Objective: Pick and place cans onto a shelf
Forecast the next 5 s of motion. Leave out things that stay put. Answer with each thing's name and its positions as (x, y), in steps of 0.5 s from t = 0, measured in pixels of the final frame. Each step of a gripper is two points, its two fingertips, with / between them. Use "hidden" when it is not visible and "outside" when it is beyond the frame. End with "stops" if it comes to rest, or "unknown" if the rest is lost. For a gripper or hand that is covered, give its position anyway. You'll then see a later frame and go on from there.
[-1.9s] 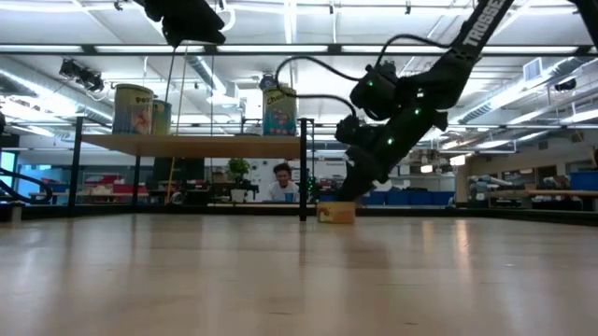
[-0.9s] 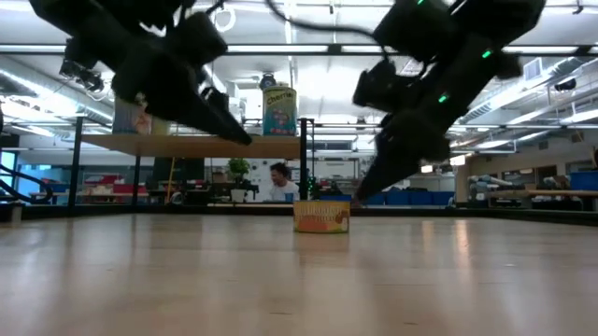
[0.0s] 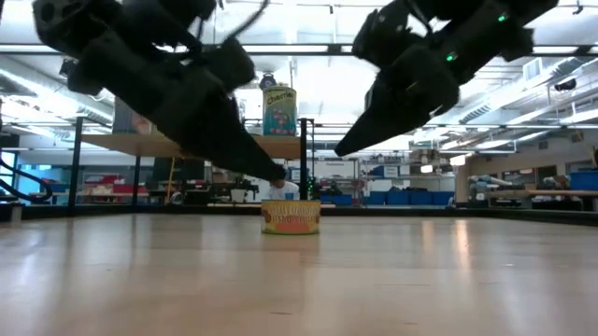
short yellow-green mushroom can: (291, 217) (299, 212) (312, 214) (292, 217) (278, 217) (305, 95) (306, 31) (307, 77) (321, 72) (322, 57) (392, 143)
robot's left gripper: (279, 180)/(284, 178) (294, 217)/(306, 221) (304, 210)/(317, 212) (303, 202)/(306, 208) (290, 226)/(285, 235) (320, 122)/(318, 90) (327, 55)/(318, 7) (329, 103)/(305, 53) (347, 99)/(328, 52) (339, 77)/(311, 32) (307, 49)/(290, 46)
robot's right gripper: (337, 153)/(337, 153) (354, 144)/(354, 144) (358, 151)/(358, 151) (338, 218)/(338, 218) (323, 186)/(323, 186) (351, 130)/(346, 122) (336, 79)/(344, 52) (334, 73)/(322, 55) (324, 82)/(312, 67) (326, 51)/(318, 53) (366, 131)/(360, 147)

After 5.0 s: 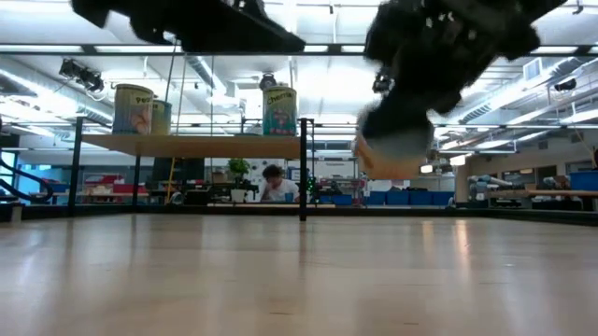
short yellow-green mushroom can: (392, 143) (376, 210) (374, 225) (375, 226) (368, 220) (360, 214) (357, 217) (344, 209) (313, 177) (282, 145) (254, 131)
robot's left gripper: (307, 49)/(290, 46) (299, 71)/(283, 67) (342, 158)/(338, 152) (385, 176)/(419, 159) (369, 192)/(413, 188) (369, 212)/(417, 213) (369, 193)/(412, 200) (370, 190)/(407, 201) (363, 217)/(392, 231) (337, 177)/(369, 176) (192, 96)/(224, 95)
robot's right gripper: (366, 131)/(360, 147) (365, 156)/(353, 181) (427, 129)/(407, 150) (470, 117)/(441, 140) (489, 107)/(456, 130) (486, 107)/(454, 130) (487, 108)/(454, 130) (488, 108)/(455, 131) (489, 109)/(456, 131) (493, 112)/(459, 134) (493, 97)/(456, 122)

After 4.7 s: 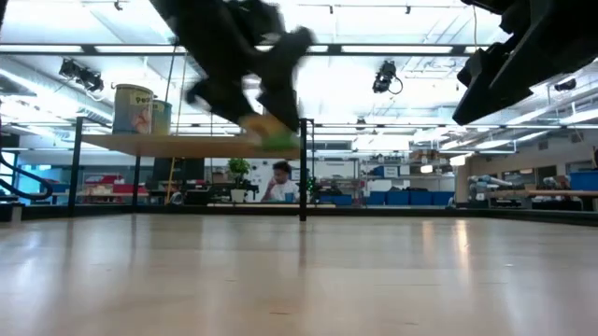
short yellow-green mushroom can: (269, 133) (243, 130) (218, 127) (233, 123) (235, 123) (234, 123) (231, 128) (231, 130) (234, 130) (239, 131) (242, 132)
robot's left gripper: (270, 134)/(302, 130) (195, 101)/(227, 101) (211, 127)/(237, 130) (227, 125)/(254, 126) (228, 125)/(255, 125) (228, 125)/(253, 126) (224, 121)/(253, 122) (198, 104)/(227, 103) (223, 134)/(250, 135) (223, 128)/(251, 131) (220, 121)/(248, 125)
robot's right gripper: (492, 97)/(457, 122) (485, 94)/(450, 119) (486, 81)/(449, 110) (492, 76)/(452, 107) (491, 76)/(452, 107) (491, 76)/(452, 107) (491, 76)/(452, 107) (488, 72)/(449, 104) (486, 65)/(448, 99) stops

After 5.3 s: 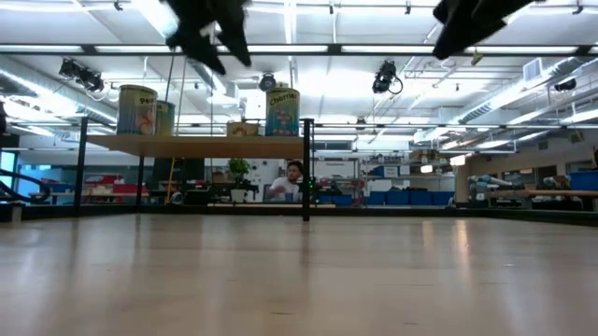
tall blue tomato can: hidden hidden hidden hidden hidden hidden hidden hidden (288, 170) (272, 179) (274, 182)
robot's left gripper: (226, 76)/(251, 69) (232, 30)/(240, 2) (219, 14)/outside outside outside outside outside (201, 53)/(178, 8) (123, 82)/(89, 58) (112, 53)/(91, 23) (153, 36)/(151, 8)
robot's right gripper: (473, 28)/(437, 59) outside/(511, 49) outside outside outside outside outside outside/(580, 109) (359, 135)/(340, 144) (304, 160)/(283, 168) (345, 85)/(318, 103)

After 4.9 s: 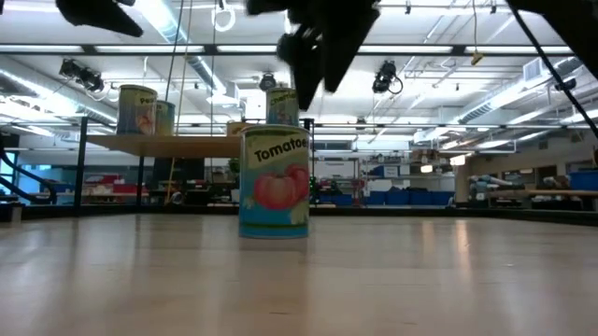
tall blue tomato can: (274, 182) (274, 182) (274, 182) (274, 182) (274, 182) (275, 182) (281, 182) (278, 175) (262, 140) (247, 105) (218, 60)
robot's left gripper: (143, 34)/(138, 4) (172, 58)/(179, 39) (261, 86)/(271, 63) (292, 84)/(307, 49) (294, 93)/(307, 65) (289, 135)/(311, 109) (298, 119)/(323, 91) (279, 137)/(311, 118) (282, 154)/(320, 141) (285, 156)/(312, 146) (226, 31)/(225, 12)
robot's right gripper: (329, 95)/(303, 113) (392, 116)/(363, 129) (431, 141)/(403, 152) (456, 174)/(430, 180) (467, 176)/(437, 183) (472, 173)/(444, 183) (473, 173)/(444, 183) (474, 173)/(445, 183) (473, 172)/(444, 183) (473, 172)/(444, 183) (463, 164)/(435, 177)

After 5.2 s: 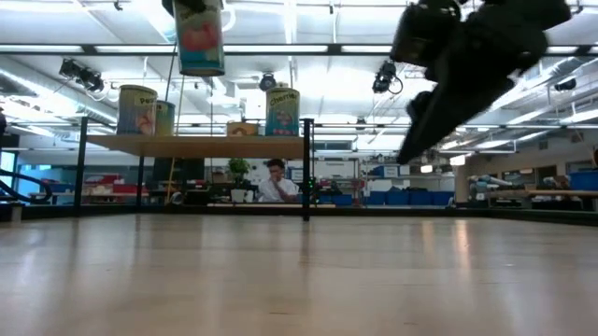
tall blue tomato can: (199, 35) (205, 69) (209, 109) (212, 117) (212, 119) (208, 116) (206, 118) stops
robot's left gripper: (214, 28)/(206, 13) (216, 59)/(213, 51) (221, 100)/(220, 95) (224, 111)/(225, 106) (216, 113)/(216, 112) (214, 107)/(214, 107) (213, 112)/(215, 110) stops
robot's right gripper: (419, 148)/(400, 164) (356, 108)/(350, 120) (386, 121)/(373, 130) (376, 121)/(367, 129) stops

